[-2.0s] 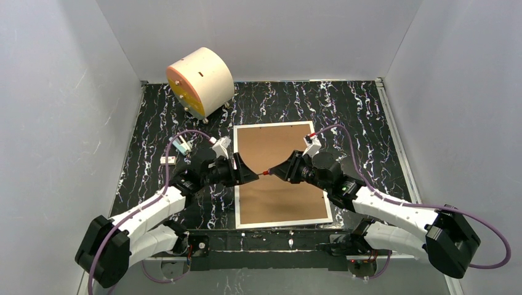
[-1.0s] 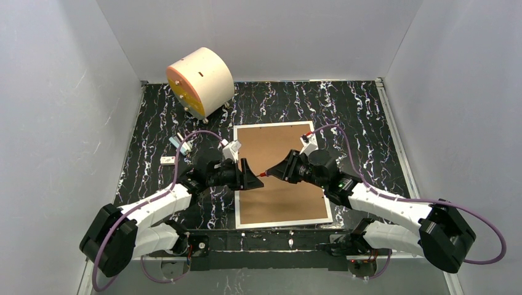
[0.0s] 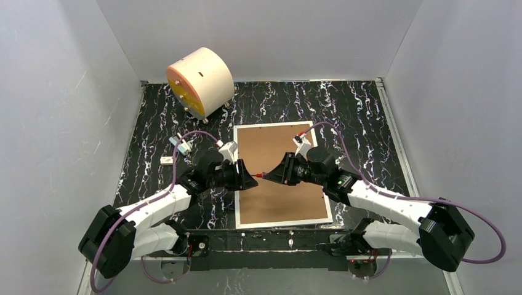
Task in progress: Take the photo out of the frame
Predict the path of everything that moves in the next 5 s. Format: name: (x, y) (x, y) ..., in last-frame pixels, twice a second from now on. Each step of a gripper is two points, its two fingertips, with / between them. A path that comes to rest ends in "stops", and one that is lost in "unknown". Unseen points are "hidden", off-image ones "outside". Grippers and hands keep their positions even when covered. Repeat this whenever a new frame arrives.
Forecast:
robot's left gripper: (250, 183)/(257, 183) (241, 186)/(254, 185) (224, 194)/(240, 191) (226, 190)/(238, 188) (230, 189)/(238, 187) (231, 188)/(238, 187) stops

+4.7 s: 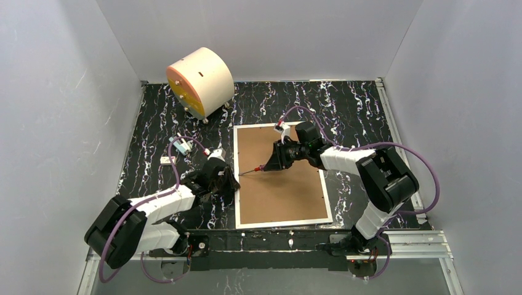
red and blue screwdriver: (260, 168) (259, 166) (252, 164) (246, 162) (249, 157) (257, 149) stops
robot's right gripper: (263, 169)/(265, 168) (261, 167)/(263, 165) (251, 159)/(254, 158) (242, 160)/(246, 158) (241, 160)/(245, 158) (254, 145)/(258, 144) (265, 140)/(268, 140) (263, 141)/(265, 140) (263, 145)/(266, 144) stops

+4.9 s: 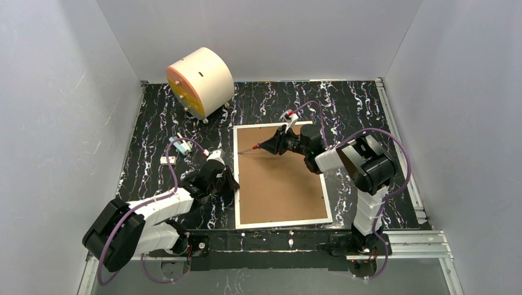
white picture frame with brown backing: (278, 173) (278, 172) (277, 171) (274, 167) (271, 164) (271, 165) (271, 165) (271, 165) (271, 165) (271, 165) (274, 168)
red and blue screwdriver: (259, 146) (258, 145) (255, 144) (248, 143) (241, 142) (234, 141) (248, 141) (259, 143) stops
robot's left gripper: (234, 187)/(238, 186) (234, 187)/(238, 186) (235, 186)/(239, 186) (235, 186)/(239, 185) (233, 186)/(237, 185) (232, 186)/(236, 185) (217, 184)/(235, 180) (209, 152)/(228, 145) (216, 144)/(228, 140) (220, 142)/(224, 141) (225, 144)/(229, 143)
robot's right gripper: (260, 144)/(262, 143) (259, 144)/(261, 142) (257, 143)/(260, 142) (251, 141)/(253, 139) (238, 140)/(241, 137) (229, 139)/(232, 136) (251, 135)/(254, 133) (258, 140)/(261, 139) stops

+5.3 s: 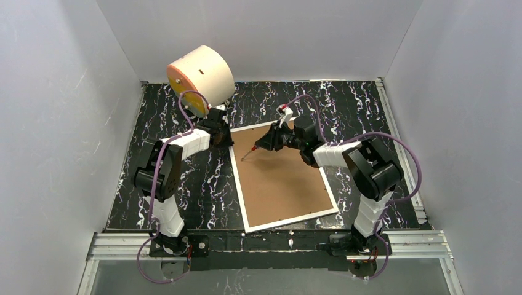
red and blue screwdriver: (257, 147) (254, 143) (251, 143) (249, 142) (250, 139) (250, 135) (274, 139) (280, 136) (272, 141) (269, 149) (271, 151)
robot's left gripper: (229, 145)/(232, 144) (229, 145)/(232, 144) (229, 145)/(232, 144) (230, 145)/(233, 144) (230, 145)/(233, 144) (230, 146)/(236, 145) (232, 152)/(244, 148) (253, 164)/(261, 156) (258, 154)/(263, 144) (257, 146)/(259, 141) (256, 138)/(256, 137)
robot's right gripper: (256, 142)/(258, 141) (253, 139)/(255, 138) (251, 140)/(254, 139) (244, 137)/(246, 136) (231, 136)/(234, 134) (246, 130)/(249, 128) (272, 132)/(276, 131) (282, 128)/(285, 128) (272, 133)/(275, 133) (270, 142)/(272, 142) (272, 148)/(274, 147)

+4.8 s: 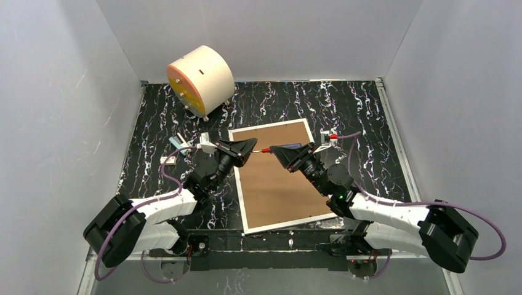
red and blue screwdriver: (271, 150) (272, 154) (273, 158) (272, 164) (270, 164) (271, 162) (275, 158) (283, 158) (295, 162) (298, 164) (299, 166)
robot's left gripper: (256, 140)/(256, 138) (257, 139)/(257, 138) (259, 142)/(259, 141) (258, 143)/(258, 142) (256, 141)/(256, 140) (255, 144)/(256, 135) (233, 151)/(244, 139) (225, 152)/(246, 144) (222, 152)/(243, 151) (228, 149)/(237, 148) (229, 149)/(232, 148)
robot's right gripper: (272, 146)/(274, 146) (269, 155)/(273, 154) (269, 166)/(278, 162) (274, 165)/(281, 161) (272, 169)/(274, 166) (273, 167)/(274, 166) (281, 164)/(282, 163) (285, 160)/(287, 158) (297, 165)/(300, 165) (300, 168)/(304, 168) (301, 170)/(304, 170)

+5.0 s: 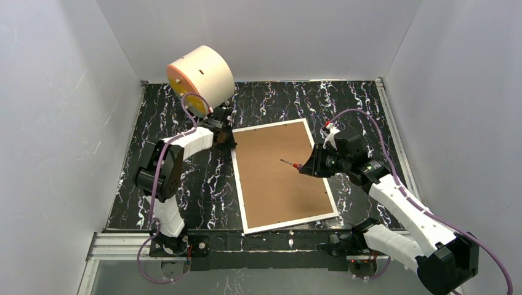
white picture frame with brown backing: (279, 173) (268, 172) (265, 174) (264, 174) (264, 173) (266, 166) (266, 165) (267, 165) (269, 167) (274, 173) (280, 177)
red and blue screwdriver: (299, 166) (305, 177) (321, 200) (330, 209) (330, 201) (329, 178) (329, 169) (326, 164) (317, 165) (308, 161) (297, 163)
robot's left gripper: (229, 149)/(232, 148) (213, 155)/(215, 153) (209, 162)/(211, 160) (208, 162)/(211, 160) (208, 165)/(210, 163) (214, 178)/(216, 176) (219, 196)/(229, 189) (210, 145)/(233, 140) (203, 148)/(224, 145) (210, 162)/(229, 156) (219, 190)/(232, 186)
robot's right gripper: (301, 170)/(304, 170) (307, 179)/(311, 180) (324, 209)/(329, 209) (328, 212)/(333, 213) (326, 202)/(331, 203) (328, 181)/(333, 182) (331, 169)/(336, 170) (320, 164)/(325, 165) (315, 168)/(320, 169) (312, 165)/(317, 165) (295, 165)/(298, 164)

